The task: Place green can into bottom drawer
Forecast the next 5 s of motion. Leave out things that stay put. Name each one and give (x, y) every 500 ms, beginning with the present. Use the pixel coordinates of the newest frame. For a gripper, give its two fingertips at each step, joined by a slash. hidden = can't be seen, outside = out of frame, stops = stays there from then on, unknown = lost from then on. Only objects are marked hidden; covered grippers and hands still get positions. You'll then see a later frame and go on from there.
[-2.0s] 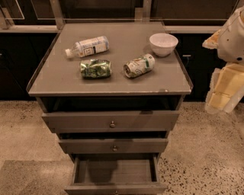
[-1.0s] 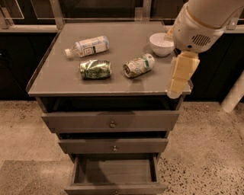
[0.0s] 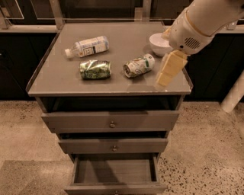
robot gripper: (159, 88)/(162, 36) (143, 81)/(149, 35) (134, 80)/(140, 37) (130, 81)/(135, 39) (122, 82)/(126, 41) (116, 82)/(118, 43) (113, 82)/(114, 45) (110, 82)/(111, 47) (104, 83)/(105, 49) (98, 83)/(99, 52) (95, 82)/(96, 57)

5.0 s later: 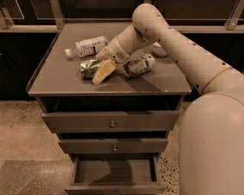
crumpled green can: (96, 69) (95, 68) (95, 67) (95, 66) (98, 65) (102, 73) (107, 81) (116, 94) (120, 101) (129, 117) (133, 127)
robot gripper: (95, 82)/(96, 57) (94, 79)/(96, 58) (95, 76)/(96, 60) (95, 76)/(97, 59) (99, 75)/(101, 57) (103, 84)/(106, 65) (106, 93)/(111, 73) (114, 106)/(120, 86) (118, 112)/(125, 93) (125, 127)/(132, 110) (129, 136)/(136, 122)

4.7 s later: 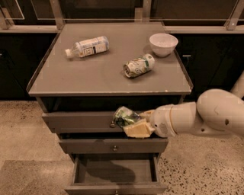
crumpled green can: (132, 122) (134, 129) (137, 137) (142, 143) (149, 147) (151, 152) (152, 156) (151, 160) (149, 163) (148, 164) (144, 166)
robot gripper: (127, 132)/(134, 116) (130, 139)/(137, 124) (132, 145)/(140, 132) (137, 151)/(144, 140) (144, 153)/(152, 145) (146, 157)/(152, 150) (147, 160)/(153, 155) (147, 163)/(152, 160) (145, 164)/(150, 162) (143, 165)/(148, 164) (140, 167)/(145, 167)

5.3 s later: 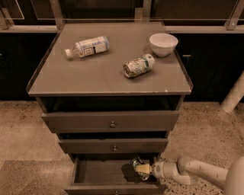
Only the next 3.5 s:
crumpled green can: (141, 168) (141, 169) (139, 168) (138, 169) (137, 169) (137, 169) (137, 170) (134, 174)
robot gripper: (136, 168)/(141, 169) (137, 168)/(142, 169) (134, 167)/(139, 169) (132, 167)/(138, 170) (132, 167)/(138, 171) (131, 167)/(138, 171) (130, 167)/(137, 172) (128, 165)/(138, 176)

